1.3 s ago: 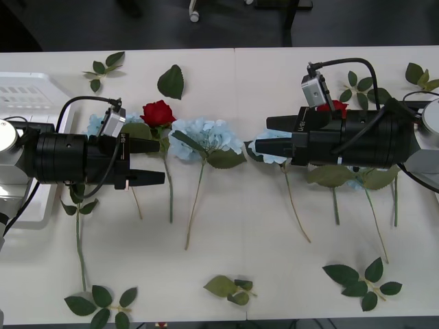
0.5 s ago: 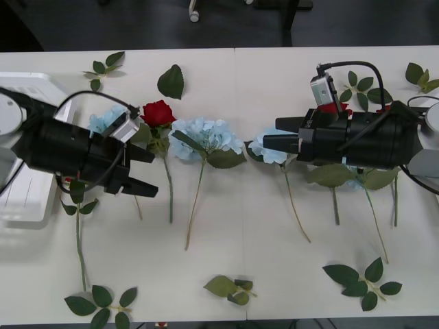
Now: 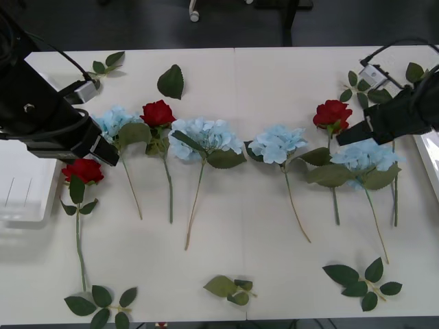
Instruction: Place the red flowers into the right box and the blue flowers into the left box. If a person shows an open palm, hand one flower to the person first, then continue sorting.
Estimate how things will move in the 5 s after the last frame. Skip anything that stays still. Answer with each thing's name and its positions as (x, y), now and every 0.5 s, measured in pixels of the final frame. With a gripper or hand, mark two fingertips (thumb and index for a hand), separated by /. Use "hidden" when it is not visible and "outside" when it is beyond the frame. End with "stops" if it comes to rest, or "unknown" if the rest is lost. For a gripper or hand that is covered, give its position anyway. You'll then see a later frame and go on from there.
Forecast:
red rose with dark leaves: (81, 196) (81, 196) (81, 196) (81, 196) (81, 196) (78, 197) (76, 199) (66, 179) (108, 124) (188, 64) (302, 50)
red rose: (390, 139) (390, 139) (390, 139) (390, 139) (384, 140) (379, 139) (426, 95) hidden hidden hidden hidden
robot's left gripper: (113, 162)/(75, 161) (65, 206)/(17, 216) (70, 221)/(24, 230) (103, 225)/(62, 240) (95, 216)/(56, 229) (88, 211)/(69, 217) (77, 215)/(77, 216) (71, 201)/(70, 201) (105, 150)/(105, 150) (203, 90)/(202, 90) (328, 81)/(328, 81)
robot's right gripper: (336, 139)/(348, 136) (406, 128)/(431, 122) (373, 142)/(398, 139) (379, 142)/(405, 138) (368, 148)/(386, 145) (378, 145)/(378, 145) (438, 117)/(438, 117) outside outside outside outside

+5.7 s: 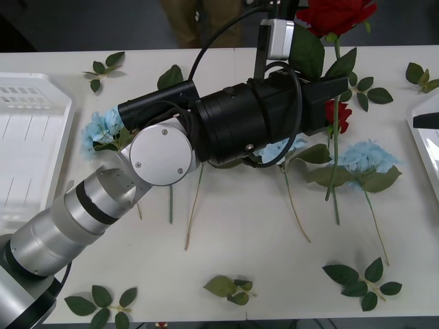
red rose with dark leaves: (331, 48) (331, 48) (331, 48) (330, 47) (328, 46) (321, 56) (323, 47) (326, 4) (300, 8) (287, 10) (280, 8)
human hand: outside outside outside outside outside (212, 72)/(244, 83) (215, 100)/(247, 113) (219, 95)/(250, 109) (226, 17)/(239, 20) (226, 1)/(234, 2) outside
robot's left gripper: (346, 78)/(346, 78) (346, 78)/(346, 78) (346, 79)/(346, 78) (347, 79)/(346, 78) (348, 77)/(343, 76) (371, 80)/(328, 73) (303, 98)/(276, 99) (164, 152)/(142, 156) (87, 154)/(53, 167) (92, 156)/(59, 181) (124, 161)/(91, 182)
robot's right gripper: (415, 120)/(419, 118) (427, 148)/(405, 142) (342, 129)/(317, 121) (316, 132)/(304, 130) (311, 133)/(310, 133) (307, 143)/(307, 143) (335, 103)/(335, 103) (328, 32)/(329, 33) (291, 4)/(292, 5) (273, 10)/(273, 11) (258, 9)/(289, 22)

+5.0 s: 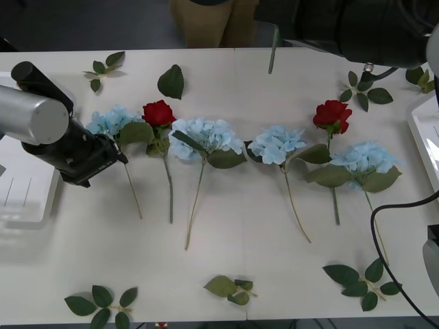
blue hydrangea: (117, 138) (117, 138) (117, 138) (105, 143) (105, 145) (88, 136) (48, 110) (8, 85) (9, 101) (10, 116) (11, 132)
blue hydrangea: (360, 175) (360, 175) (360, 175) (360, 175) (360, 175) (361, 169) (364, 156) (367, 142) (309, 112) (250, 83) (192, 53)
robot's left gripper: (124, 161)/(91, 182) (141, 165)/(111, 185) (137, 168)/(113, 183) (125, 176)/(125, 176) (125, 176)/(125, 176) (115, 172)/(115, 172) (43, 137)/(43, 137) (11, 135)/(11, 135) outside outside outside
robot's right gripper: (258, 9)/(289, 22) (321, 35)/(346, 52) (366, 116)/(391, 111) (397, 166)/(420, 145) (394, 209)/(417, 187) (350, 223)/(372, 201) (346, 210)/(351, 205) (371, 175)/(371, 175) (319, 120)/(319, 120) (247, 78)/(247, 78) (191, 110)/(191, 109)

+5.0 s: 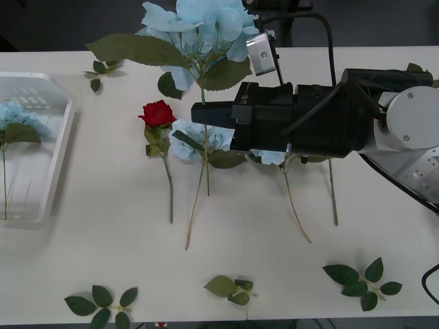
blue hydrangea: (192, 53) (194, 49) (194, 49) (195, 49) (195, 50) (195, 52) (196, 52) (170, 58) (103, 89) (29, 104) (2, 94)
human hand: outside outside outside outside outside outside outside outside (219, 35)/(247, 35) (200, 114)/(227, 142) (198, 126)/(224, 151)
robot's left gripper: outside (92, 152)/(64, 151) (149, 131)/(141, 111) (199, 154)/(204, 132) (230, 161)/(232, 141) (233, 150)/(233, 150) (233, 150)/(233, 150) (198, 149)/(198, 149) (85, 166)/(85, 166) outside outside
robot's right gripper: (191, 110)/(191, 109) (193, 105)/(193, 105) (193, 105)/(193, 105) (195, 105)/(195, 104) (196, 104)/(196, 104) (196, 105)/(196, 104) (249, 102)/(261, 84) (337, 124)/(345, 111) (328, 153)/(353, 147) (300, 136)/(327, 137) (319, 141)/(346, 143)

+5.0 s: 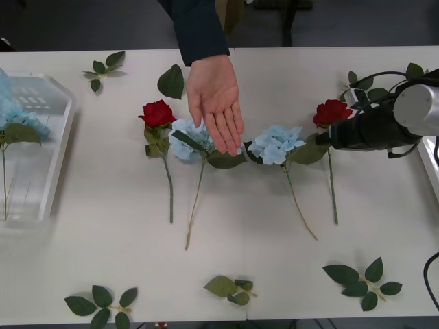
red rose: (331, 133) (331, 133) (331, 133) (328, 133) (334, 116) (366, 66) (356, 23) (290, 17) (268, 13) (259, 5) hidden
blue hydrangea: (2, 94) hidden hidden (3, 104) stops
human hand: (198, 126)/(224, 151) (201, 131)/(227, 156) (199, 132)/(225, 156) (197, 132)/(223, 156) (199, 131)/(223, 155) (218, 121)/(229, 151) (263, 98)/(262, 133) (299, 79)/(307, 103) (274, 83)/(280, 104) (268, 71)/(274, 91) outside
robot's left gripper: outside outside outside outside outside outside outside outside outside outside (43, 153)/(8, 173)
robot's right gripper: (319, 141)/(346, 143) (339, 129)/(367, 130) (312, 139)/(339, 138) (314, 143)/(324, 142) (312, 136)/(312, 136) (365, 77)/(365, 77) (333, 21)/(333, 21) outside (260, 9)/(263, 9) (237, 13)/(280, 8) (295, 59)/(329, 59)

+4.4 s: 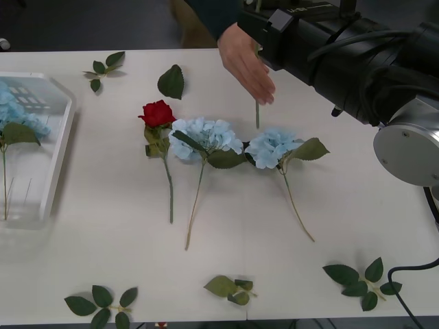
red rose with olive leaves: (159, 138) (159, 138) (159, 138) (159, 139) (160, 140) (160, 140) (155, 141) (154, 131) (168, 75) (203, 33) (260, 36)
blue hydrangea: (282, 156) (282, 156) (282, 156) (282, 156) (282, 156) (282, 156) (278, 159) (274, 161) (293, 128) (309, 91) (327, 108)
robot's left gripper: outside (22, 157)/outside (120, 147)/(87, 164) (174, 141)/(145, 157) (182, 149)/(152, 161) (175, 158)/(146, 166) (157, 158)/(156, 159) (148, 161)/(148, 161) (129, 137)/(128, 138) (205, 65)/(204, 65) (267, 65)/(266, 65)
robot's right gripper: (242, 12)/(277, 7) (278, 48)/(314, 45) (342, 121)/(366, 117) (316, 174)/(338, 157) (286, 194)/(309, 174) (269, 189)/(294, 169) (277, 183)/(283, 177) (282, 180)/(283, 180) (299, 155)/(299, 154) (311, 121)/(311, 121) (334, 132)/(335, 131)

